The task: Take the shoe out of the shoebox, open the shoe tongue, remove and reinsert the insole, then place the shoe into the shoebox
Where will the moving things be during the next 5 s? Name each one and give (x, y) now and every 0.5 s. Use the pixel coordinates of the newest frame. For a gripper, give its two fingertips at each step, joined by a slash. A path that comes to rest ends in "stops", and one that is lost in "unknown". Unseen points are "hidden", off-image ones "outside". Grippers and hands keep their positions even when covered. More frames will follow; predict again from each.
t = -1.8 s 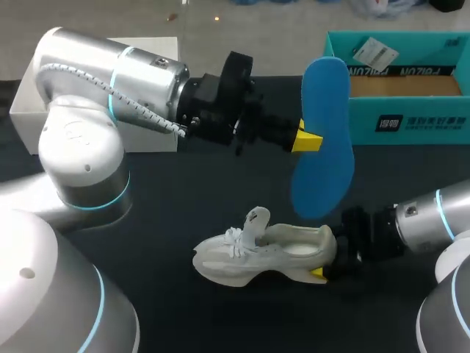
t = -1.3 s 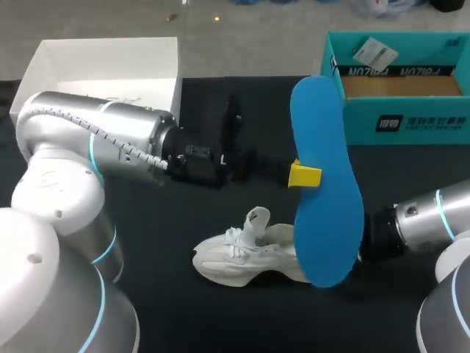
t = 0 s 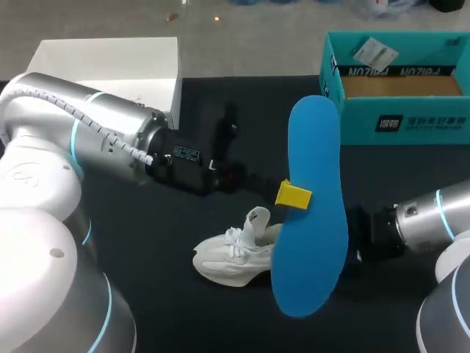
blue and black insole: (312, 210) (292, 208) (285, 189) stops
robot's left gripper: (308, 199)/(308, 200) (289, 198)/(288, 198) (280, 177)/(279, 178) stops
robot's right gripper: (312, 273)/(314, 245) (312, 273)/(314, 245) (312, 273)/(314, 245) (313, 271)/(314, 242) (320, 268)/(321, 233) (329, 262)/(328, 226) (330, 263)/(329, 226) (323, 259)/(322, 221) (326, 256)/(324, 219) (325, 254)/(322, 217) (323, 254)/(320, 217)

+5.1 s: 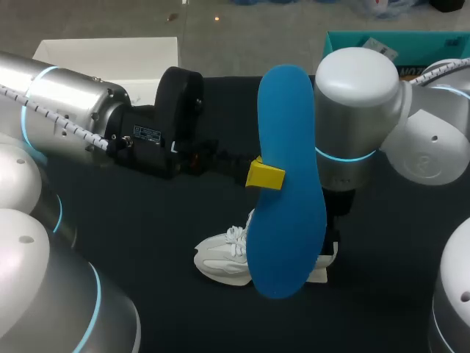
white sneaker: (267, 252) (267, 252) (267, 252) (267, 252) (267, 252) (267, 252) (267, 254) (267, 254) (268, 252) (270, 213) (275, 206)
robot's right gripper: (323, 254)/(320, 217) (323, 254)/(320, 217) (323, 254)/(320, 217) (323, 254)/(320, 217) (316, 249)/(313, 212) (296, 248)/(293, 212) (280, 249)/(280, 215) (283, 242)/(283, 219) (284, 232)/(284, 231) (290, 202)/(291, 201) (289, 196)/(290, 196)

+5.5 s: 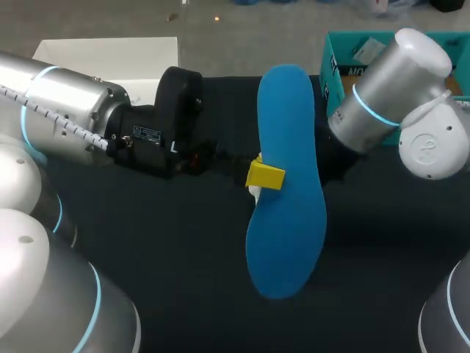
blue and black insole: (286, 187) (286, 187) (286, 187) (286, 187) (286, 187) (283, 183) (269, 169) (266, 155) (270, 145) (270, 142) (275, 147)
white sneaker: (281, 207) (280, 216) stops
robot's left gripper: (282, 178)/(281, 179) (282, 178)/(281, 179) (282, 178)/(281, 179) (282, 178)/(281, 179) (282, 178)/(281, 179) (282, 178)/(281, 179) (262, 177)/(262, 179) (263, 160)/(263, 162) (260, 145)/(260, 148) (273, 143)/(272, 146) (274, 137)/(274, 139)
robot's right gripper: (287, 202)/(288, 203) (291, 213)/(292, 213) (288, 219)/(290, 219) (279, 204)/(298, 211) (298, 177)/(322, 196) (312, 161)/(330, 187) (331, 145)/(344, 174) (336, 152)/(349, 182) (337, 149)/(345, 183) (341, 148)/(347, 183) (334, 124)/(341, 158)

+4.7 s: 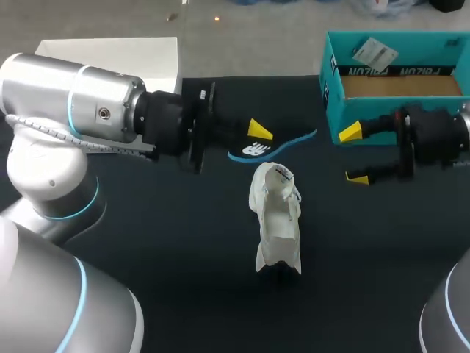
blue and black insole: (270, 143) (278, 151) (290, 146) (300, 146) (304, 156) (299, 165) (292, 172) (285, 174) (281, 165) stops
robot's left gripper: (271, 139)/(271, 141) (275, 145)/(275, 147) (282, 140)/(281, 142) (298, 144)/(297, 145) (301, 149)/(298, 164) (273, 122)/(255, 161) (270, 102)/(238, 141) (270, 112)/(225, 136) (279, 117)/(229, 129) (288, 105)/(239, 114) (303, 95)/(254, 106)
robot's right gripper: (340, 141)/(347, 175) (331, 118)/(338, 151) (322, 114)/(326, 142) (312, 123)/(314, 139) (310, 134)/(311, 136) (304, 150)/(304, 152) (295, 157)/(295, 158) (288, 155)/(288, 157) (281, 146)/(282, 147) (286, 140)/(286, 142) (286, 146)/(286, 148)

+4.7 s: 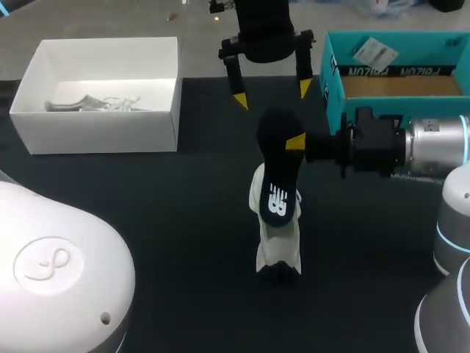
blue and black insole: (281, 166) (281, 165) (282, 165) (283, 165) (298, 156) (301, 151) (300, 150) (299, 151) (298, 153) (291, 157) (275, 160)
robot's left gripper: (297, 95)/(249, 105) (306, 99)/(256, 108) (310, 102)/(260, 110) (312, 95)/(263, 108) (283, 88)/(243, 110) (270, 99)/(241, 125) (283, 107)/(274, 135) (294, 123)/(293, 137) (296, 132)/(296, 134) (291, 134)/(291, 136) (273, 137)/(273, 139)
robot's right gripper: (286, 146)/(286, 148) (286, 146)/(286, 148) (287, 144)/(287, 146) (289, 145)/(289, 146) (303, 135)/(303, 137) (309, 130)/(308, 132) (307, 129)/(307, 132) (304, 132)/(303, 134) (302, 133)/(302, 135) (314, 133)/(312, 158) (333, 142)/(332, 172)

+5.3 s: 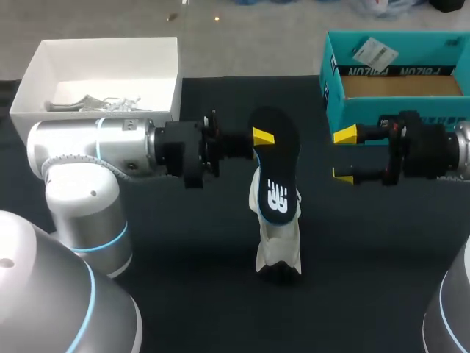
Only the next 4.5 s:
blue and black insole: (275, 164) (274, 165) (271, 172) (269, 178) (269, 179) (269, 179) (261, 181) (255, 179) (282, 192) (282, 199)
robot's left gripper: (273, 141)/(273, 144) (272, 141)/(272, 143) (270, 149)/(270, 152) (267, 155)/(267, 158) (268, 154)/(268, 157) (268, 154)/(268, 157) (268, 173)/(268, 177) (256, 183)/(256, 186) (279, 199)/(278, 202) (280, 207)/(279, 210)
robot's right gripper: (334, 141)/(333, 171) (344, 141)/(344, 170) (355, 154)/(362, 177) (386, 162)/(400, 186) (399, 167)/(414, 194) (417, 173)/(430, 201) stops

